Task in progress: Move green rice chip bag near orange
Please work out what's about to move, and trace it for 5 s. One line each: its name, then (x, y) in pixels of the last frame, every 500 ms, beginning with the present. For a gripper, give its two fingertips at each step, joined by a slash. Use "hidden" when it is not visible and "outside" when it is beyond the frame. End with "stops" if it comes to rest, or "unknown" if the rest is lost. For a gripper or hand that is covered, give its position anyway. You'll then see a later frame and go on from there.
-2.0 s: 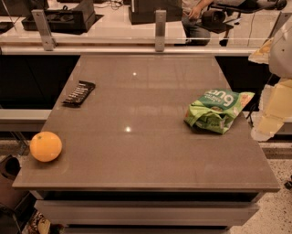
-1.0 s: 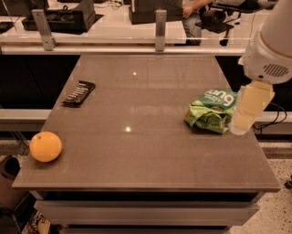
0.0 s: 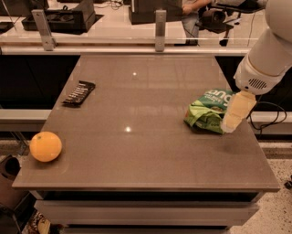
robot gripper: (226, 130)/(232, 80) (218, 130)/(223, 85) (211, 131)/(214, 89) (205, 129)/(206, 96) (203, 125)/(202, 105) (202, 124)/(201, 106) (202, 124)/(201, 107) (202, 124)/(201, 107) (202, 124)/(201, 107) (202, 124)/(201, 107) (202, 122)/(201, 105)

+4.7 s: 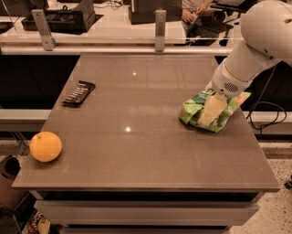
green rice chip bag: (212, 110) (212, 107) (211, 105) (212, 100) (213, 92) (204, 90) (190, 91) (174, 98) (156, 110) (141, 124) (128, 131)
robot gripper: (202, 124)/(201, 107) (202, 121)/(201, 104) (202, 117)/(202, 100) (203, 112)/(202, 95) (205, 105)/(203, 88) (199, 104)/(195, 86) (189, 108)/(184, 88) (176, 117)/(170, 96) (161, 132)/(154, 109) (144, 145)/(139, 123) (131, 152)/(127, 130)

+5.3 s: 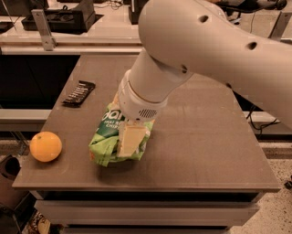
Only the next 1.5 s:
green rice chip bag: (120, 135) (117, 138) (113, 141) (111, 144)
robot gripper: (124, 155)/(120, 133) (120, 158)/(117, 137) (116, 162)/(113, 140) (113, 164)/(111, 142)

